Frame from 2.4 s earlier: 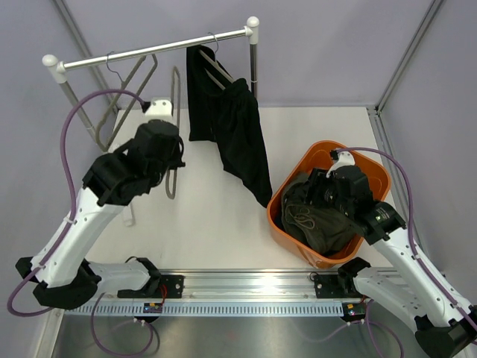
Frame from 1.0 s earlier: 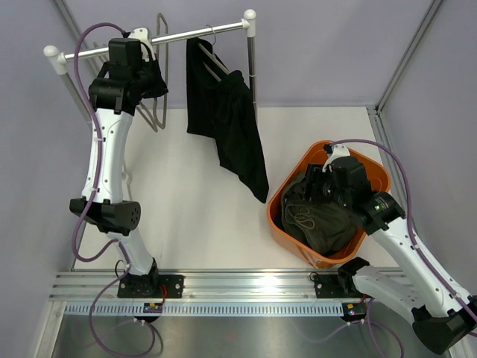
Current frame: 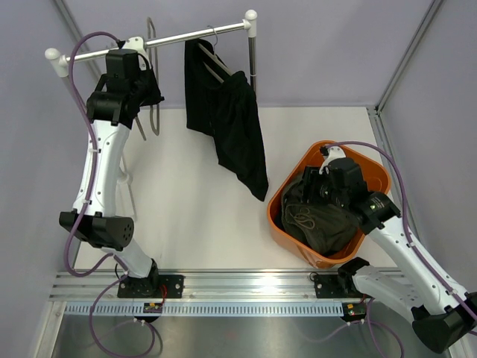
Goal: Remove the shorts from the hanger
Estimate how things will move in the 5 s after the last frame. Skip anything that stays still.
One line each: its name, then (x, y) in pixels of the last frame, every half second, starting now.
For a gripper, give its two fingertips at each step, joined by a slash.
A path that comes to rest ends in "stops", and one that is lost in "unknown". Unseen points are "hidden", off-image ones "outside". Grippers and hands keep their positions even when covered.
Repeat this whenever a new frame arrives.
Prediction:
grey hanger: (153, 77) (152, 82) (152, 88) (151, 88) stops
black shorts: (227, 117) (227, 117) (227, 117) (227, 117) (227, 117) (227, 117) (227, 117) (227, 117) (226, 116) (216, 111) (202, 119)
grey hanger: (216, 63) (216, 63) (216, 63) (216, 63) (216, 63) (216, 63) (216, 63) (217, 63) (215, 64) (205, 65) (195, 73)
robot's left gripper: (156, 92)/(158, 92) (151, 98)/(158, 97) (144, 96)/(162, 95) (138, 89)/(164, 89) (205, 72)/(235, 73) (214, 60)/(246, 52) (208, 61)/(235, 52) (203, 59)/(225, 49) (215, 59)/(220, 57) (201, 63)/(203, 63) (194, 66)/(195, 66)

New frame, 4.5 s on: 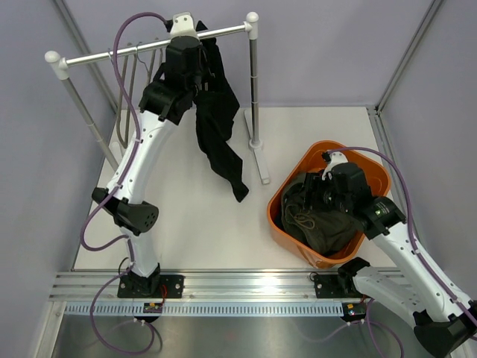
black shorts: (215, 110) (202, 121) (196, 149) (201, 192) (204, 205) (205, 207) (205, 206) (205, 206) (206, 204) (210, 199) (208, 200)
grey hanger: (204, 66) (195, 75) (191, 98) (204, 156) (213, 176) (213, 180) (214, 180) (214, 178) (218, 174) (217, 169) (217, 167)
robot's left gripper: (200, 63)/(202, 63) (195, 68)/(195, 68) (193, 95)/(194, 95) (209, 152)/(210, 152) (221, 172)/(222, 172) (223, 175)/(224, 175) (222, 175)/(223, 176) (222, 173)/(223, 174) (222, 174)/(223, 175) (222, 175)/(223, 175) (218, 172)/(219, 173)
robot's right gripper: (295, 199)/(311, 198) (294, 198)/(310, 198) (292, 188)/(308, 187) (264, 169)/(282, 165) (242, 167)/(260, 162) (237, 165)/(256, 160) (237, 169)/(256, 163) (229, 173)/(248, 166) (246, 158)/(246, 158) (262, 137)/(262, 137) (266, 137)/(267, 137)

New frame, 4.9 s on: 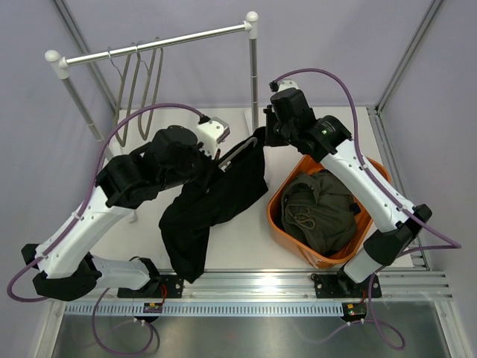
black shorts: (209, 199) (206, 204) (206, 221) (210, 226) (276, 185) (365, 154) (341, 153) (318, 184) (312, 203) stops
grey hanger: (217, 169) (218, 160) (224, 142) (201, 106) (200, 115) (204, 142) (209, 155) (198, 166) (200, 182) (210, 196) (217, 206)
robot's left gripper: (219, 173)/(220, 174) (213, 166)/(214, 167) (221, 148)/(222, 148) (201, 100)/(201, 100) (197, 114)/(198, 114) (205, 141)/(206, 141) (212, 152)/(213, 153) (199, 162)/(200, 162) (201, 175)/(202, 176) (214, 190)/(215, 191) (230, 205)/(231, 206)
robot's right gripper: (267, 135)/(267, 135) (264, 148)/(264, 148) (234, 182)/(234, 182) (230, 202)/(230, 202) (300, 110)/(301, 110) outside (383, 49)/(383, 49) (341, 140)/(341, 140) (328, 201)/(338, 203) (320, 191)/(342, 194) (291, 144)/(319, 145)

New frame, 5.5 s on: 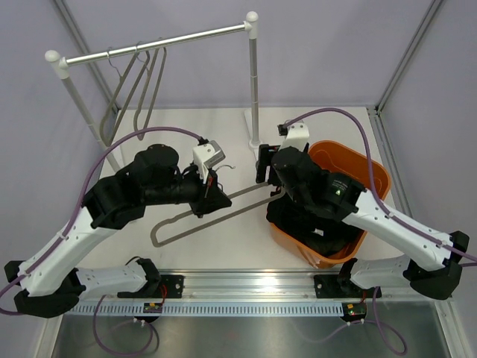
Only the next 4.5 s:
grey hanger: (218, 213) (213, 200) (201, 192) (203, 139) (192, 94) (191, 73) (195, 72) (195, 72) (191, 76) (193, 77)
robot's left gripper: (231, 201)/(231, 202) (223, 190)/(224, 191) (211, 180)/(212, 181) (207, 127)/(208, 127) (192, 78)/(193, 78) (192, 60)/(193, 59) (195, 59)/(196, 59) (195, 60)/(196, 60) (185, 61)/(198, 60) (172, 67)/(197, 67)
robot's right gripper: (258, 163)/(282, 161) (268, 157)/(296, 155) (315, 133)/(348, 138) (309, 144)/(340, 146) (305, 157)/(335, 158) (300, 159)/(329, 159) (296, 160)/(325, 158) stops

